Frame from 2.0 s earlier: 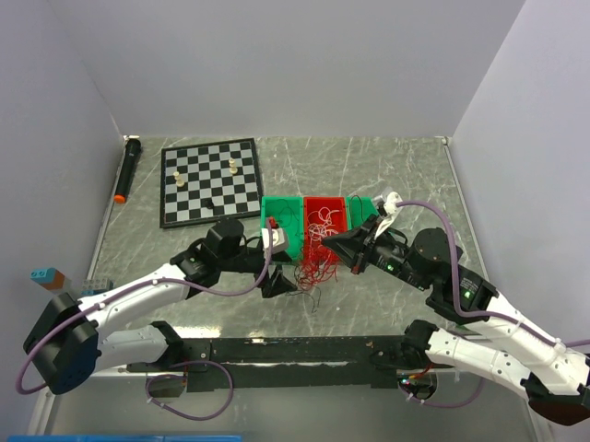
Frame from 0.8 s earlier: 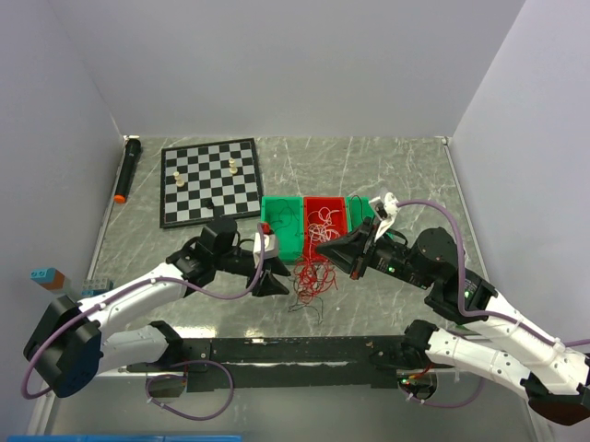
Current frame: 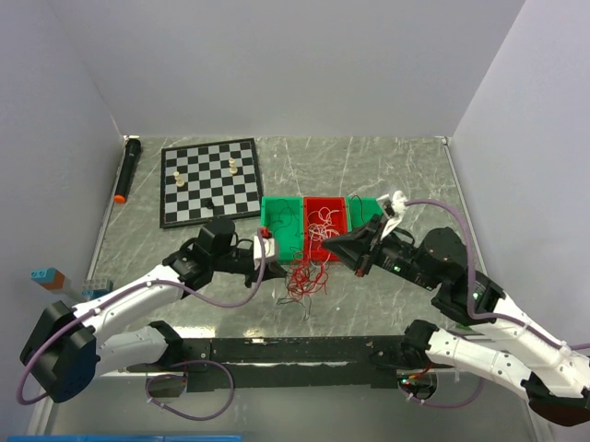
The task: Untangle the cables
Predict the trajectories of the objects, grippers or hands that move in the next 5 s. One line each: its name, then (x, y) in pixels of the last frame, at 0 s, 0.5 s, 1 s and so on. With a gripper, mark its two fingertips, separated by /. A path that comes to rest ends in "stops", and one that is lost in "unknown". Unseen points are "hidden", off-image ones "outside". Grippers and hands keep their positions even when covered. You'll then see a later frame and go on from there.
red cable: (310, 270) (382, 241) (414, 228) (503, 215) (531, 203) (459, 199) (376, 196) (369, 215) (367, 232) stops
red cable: (304, 281) (354, 266) (338, 273) (317, 288) (302, 296) stops
black cable: (299, 295) (289, 287) (266, 284) (266, 281) (267, 279) (267, 282) stops
black cable: (300, 296) (292, 289) (269, 284) (269, 281) (269, 279) (269, 282) stops
robot's left gripper: (286, 275)/(286, 275) (251, 289)/(251, 289) (225, 292)/(225, 292) (219, 286)/(219, 286) (210, 279)/(210, 279) (221, 283)/(221, 283) (219, 290)/(219, 290) stops
robot's right gripper: (322, 241)/(322, 241) (432, 186)/(432, 186) (493, 172)/(493, 172) outside outside (469, 141)/(469, 141) (393, 147)/(393, 147) (376, 166)/(376, 166) (372, 194)/(372, 194) (355, 207)/(377, 208) (304, 273)/(322, 261)

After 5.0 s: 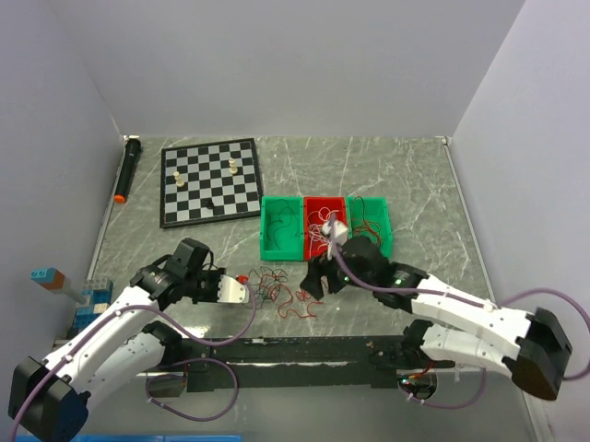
red cable: (300, 296) (297, 296) (300, 291) (360, 241) (384, 224) (397, 224) (403, 234) (384, 219) (371, 220) (368, 232) (366, 237)
robot's left gripper: (222, 289)/(222, 289) (222, 289)/(222, 289) (222, 289)/(222, 289) (222, 289)/(222, 289) (220, 287)/(220, 287) (210, 295)/(210, 295) (219, 280)/(219, 280) (235, 268)/(235, 268) (235, 268)/(235, 268) (235, 269)/(235, 269) (241, 259)/(241, 259)
robot's right gripper: (301, 284)/(319, 272) (300, 310)/(312, 301) (319, 283)/(319, 283) (392, 199)/(392, 199) (443, 162)/(443, 162) (512, 144)/(512, 144) (491, 144)/(491, 144) (389, 163)/(389, 163) (385, 162)/(385, 162) (366, 189)/(366, 189) (339, 200)/(361, 203)

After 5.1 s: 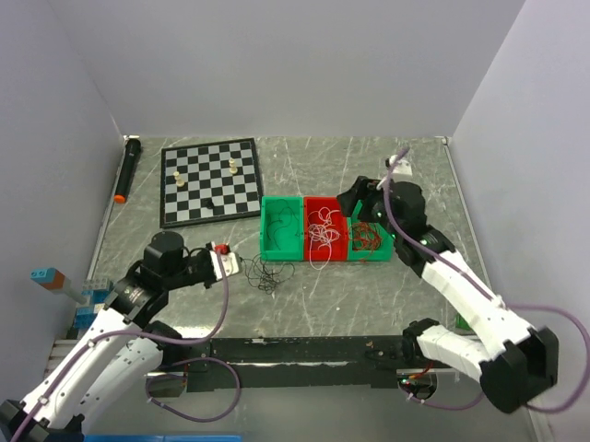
black cable: (265, 274) (270, 261) (271, 250) (271, 250) (271, 249) (271, 244) (242, 188) (169, 104) (160, 116) (218, 166) (233, 184)
black cable: (270, 275) (276, 269) (277, 261) (277, 261) (278, 260) (281, 255) (305, 246) (334, 253) (336, 250) (299, 223) (284, 222)
robot's left gripper: (242, 260)/(242, 260) (253, 237)/(253, 237) (250, 223)/(250, 223) (250, 223)/(250, 223) (250, 223)/(250, 223) (248, 215)/(248, 215) (219, 169)/(219, 169) (61, 47)/(61, 47) (162, 106)/(162, 106) (202, 145)/(202, 145) (189, 151)/(189, 151)
robot's right gripper: (338, 197)/(360, 199) (316, 226)/(333, 221) (301, 247)/(311, 240) (288, 250)/(294, 245) (286, 252)/(287, 250) (298, 248)/(298, 248) (347, 241)/(347, 241) (367, 241)/(367, 241) (360, 230)/(360, 230) (326, 182)/(326, 182) (301, 196)/(301, 196)

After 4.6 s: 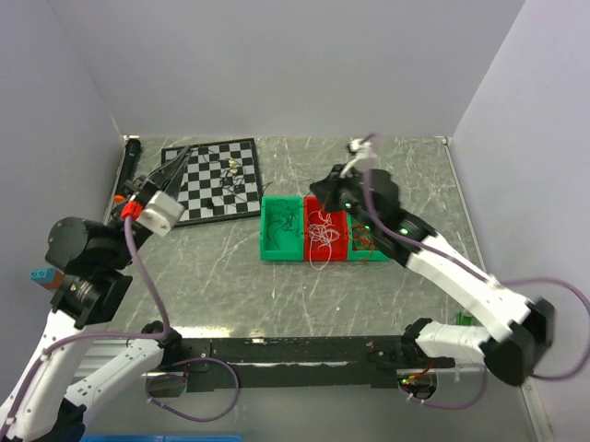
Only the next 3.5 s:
black cable: (235, 180) (232, 186) (228, 193) (235, 207) (255, 219) (278, 230) (283, 234) (284, 235)
black cable: (288, 215) (282, 224) (277, 232) (277, 235) stops
robot's left gripper: (194, 147)/(194, 147) (189, 152)/(189, 152) (194, 164)/(194, 164) (198, 171)/(198, 171) (243, 183)/(243, 183) (268, 204)/(268, 204) (271, 204)/(271, 204) (276, 223)/(276, 223)
robot's right gripper: (312, 185)/(312, 185) (299, 195)/(299, 195) (283, 215)/(283, 215) (277, 215)/(289, 214) (309, 185)/(328, 187) (350, 195)/(368, 200) (356, 202)/(374, 208) (360, 206)/(378, 212)

